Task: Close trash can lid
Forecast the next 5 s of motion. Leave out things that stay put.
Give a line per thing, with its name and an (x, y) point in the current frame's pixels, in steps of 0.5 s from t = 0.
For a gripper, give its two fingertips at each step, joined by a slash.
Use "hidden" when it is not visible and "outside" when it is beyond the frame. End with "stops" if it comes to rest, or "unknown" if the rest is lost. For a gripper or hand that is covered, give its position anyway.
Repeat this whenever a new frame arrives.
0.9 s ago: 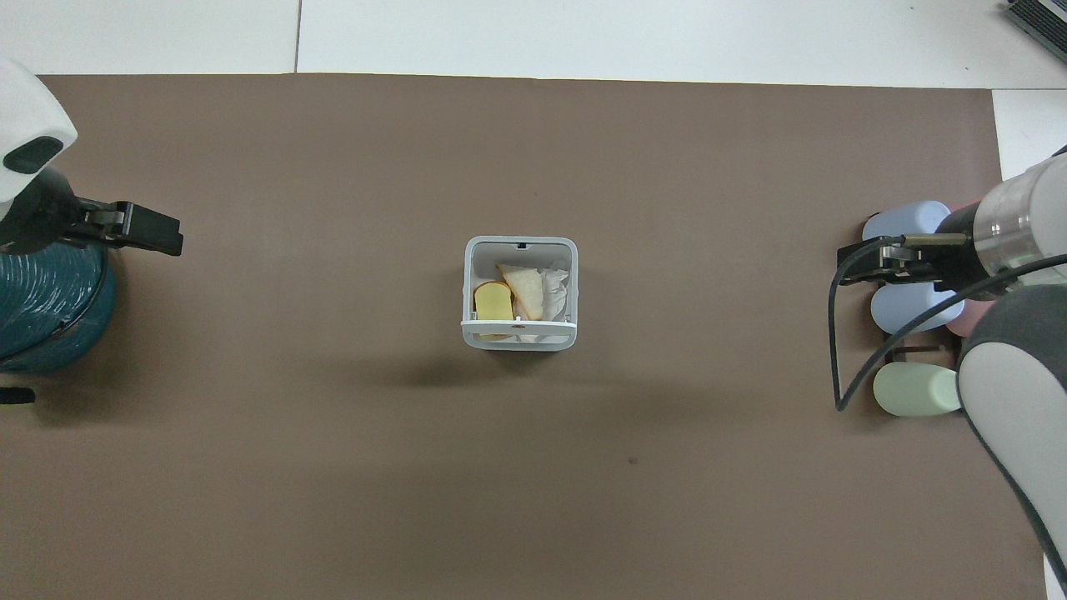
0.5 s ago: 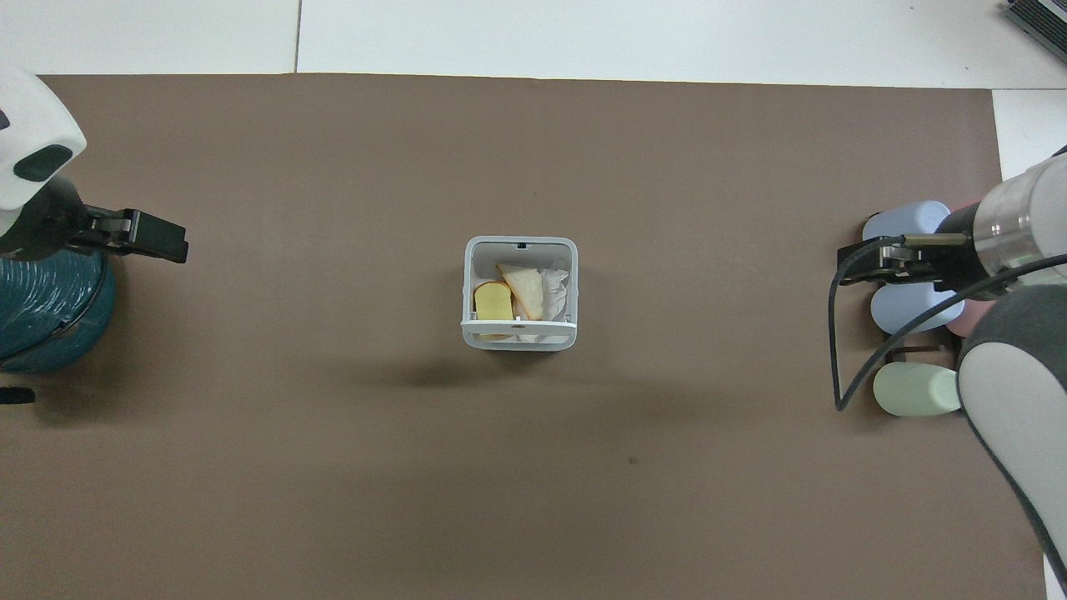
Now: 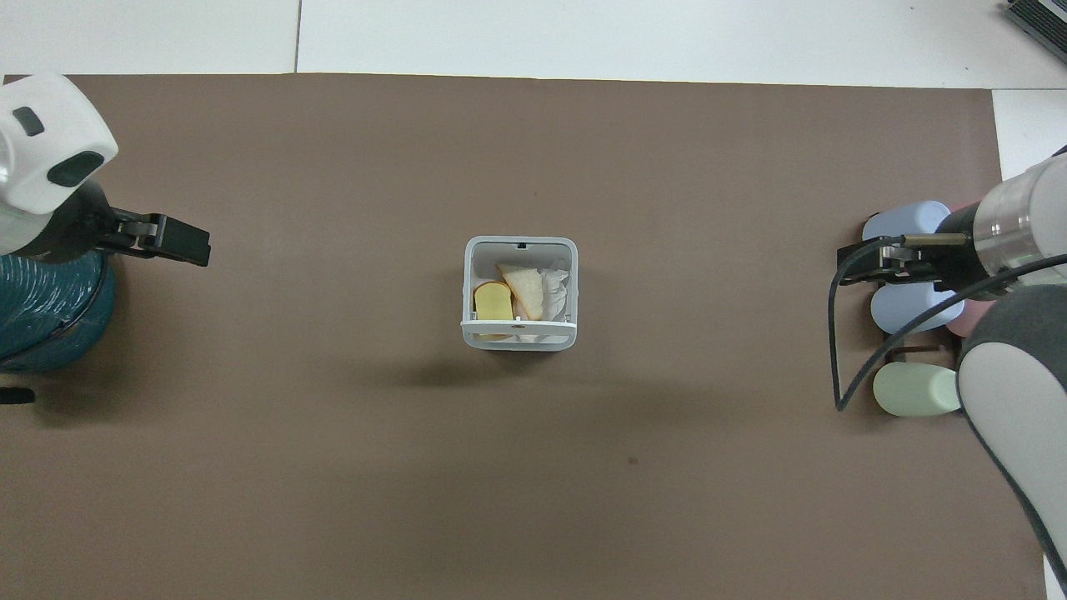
white trash can lid: (520, 330) (520, 330) (520, 326) (520, 312) (520, 298) stops
left gripper: (207, 263)/(210, 250) (405, 346)/(406, 335) (527, 371)/(527, 361) (544, 332)/(544, 322) (545, 311)/(545, 301) (548, 306)/(548, 296) (553, 297)/(553, 287) (554, 256)/(552, 246) (445, 218)/(445, 206) (199, 241)/(206, 221) (191, 240)/(195, 224)

